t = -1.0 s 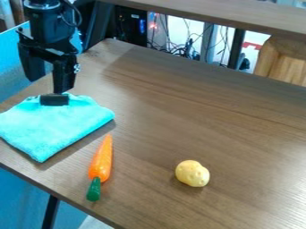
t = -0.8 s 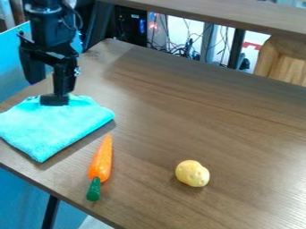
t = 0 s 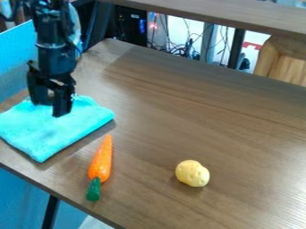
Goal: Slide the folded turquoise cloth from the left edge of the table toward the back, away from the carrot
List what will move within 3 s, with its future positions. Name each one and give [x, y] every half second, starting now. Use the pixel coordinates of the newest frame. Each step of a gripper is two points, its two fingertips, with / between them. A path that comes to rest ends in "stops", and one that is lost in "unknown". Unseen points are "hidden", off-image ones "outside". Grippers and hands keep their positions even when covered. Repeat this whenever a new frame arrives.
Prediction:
folded turquoise cloth: [51, 124] [51, 124] [53, 119] [83, 99] [109, 89] [113, 88] [118, 87]
black robot gripper: [40, 103]/[60, 115] [40, 117]/[60, 128] [44, 114]/[62, 124] [74, 96]/[93, 102] [96, 82]/[115, 84] [91, 68]/[113, 74] [87, 54]/[110, 64]

